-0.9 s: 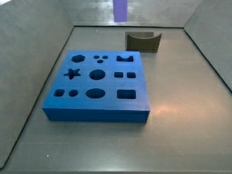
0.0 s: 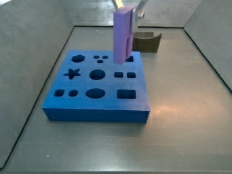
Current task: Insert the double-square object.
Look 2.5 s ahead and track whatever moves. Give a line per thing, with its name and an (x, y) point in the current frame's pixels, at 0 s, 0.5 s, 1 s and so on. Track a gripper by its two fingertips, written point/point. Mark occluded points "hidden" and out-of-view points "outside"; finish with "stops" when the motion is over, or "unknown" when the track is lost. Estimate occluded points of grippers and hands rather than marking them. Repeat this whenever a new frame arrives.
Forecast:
purple double-square peg: (124, 34) (121, 44) (118, 49) (124, 54) (128, 60) (127, 70)
robot gripper: (120, 29)/(134, 31) (119, 40)/(132, 43) (117, 47)/(127, 51) (125, 53)/(132, 57) (132, 59)/(135, 64) (130, 69)/(132, 74)

